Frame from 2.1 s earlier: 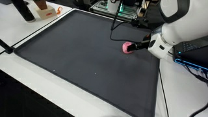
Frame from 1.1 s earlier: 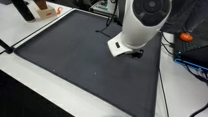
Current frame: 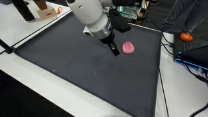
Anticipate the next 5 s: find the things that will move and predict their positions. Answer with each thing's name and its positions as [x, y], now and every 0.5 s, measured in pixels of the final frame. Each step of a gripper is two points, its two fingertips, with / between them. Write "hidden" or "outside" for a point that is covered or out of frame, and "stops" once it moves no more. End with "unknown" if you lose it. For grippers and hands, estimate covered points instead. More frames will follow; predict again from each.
gripper: [112, 43]/[118, 54] [116, 39]/[117, 49] [120, 38]/[117, 47] [122, 37]/[119, 46] [125, 35]/[123, 44] [124, 32]/[128, 41] [125, 30]/[135, 37] [126, 28]/[141, 33] [126, 28]/[143, 32] [127, 32]/[144, 34] [126, 38]/[141, 39]

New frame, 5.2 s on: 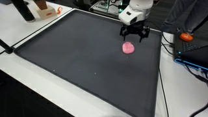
gripper: [125, 40]/[139, 41] [122, 44]/[135, 45] [123, 46]/[133, 47] [127, 47]/[130, 47] [128, 47]/[129, 47] [127, 47]/[130, 47] [124, 44]/[136, 45] [127, 40]/[141, 40] [133, 42]/[146, 39] [136, 48]/[146, 42] [137, 51]/[146, 45]

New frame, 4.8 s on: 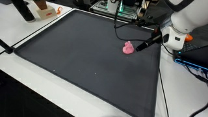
gripper: [137, 50]/[146, 44] [135, 53]/[145, 47] [130, 54]/[142, 50] [123, 53]/[137, 53] [116, 51]/[131, 56] [115, 51]/[127, 59] [116, 44]/[123, 54] [117, 39]/[120, 48] [118, 35]/[120, 44] [120, 33]/[120, 42] [120, 34]/[120, 42]

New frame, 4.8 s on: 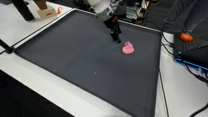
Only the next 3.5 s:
gripper: [120, 34]/[120, 42] [120, 34]/[120, 42] [120, 36]/[121, 44] [120, 38]/[125, 47] [123, 43]/[133, 50] [123, 44]/[137, 49] [126, 43]/[141, 47] [129, 33]/[147, 37]

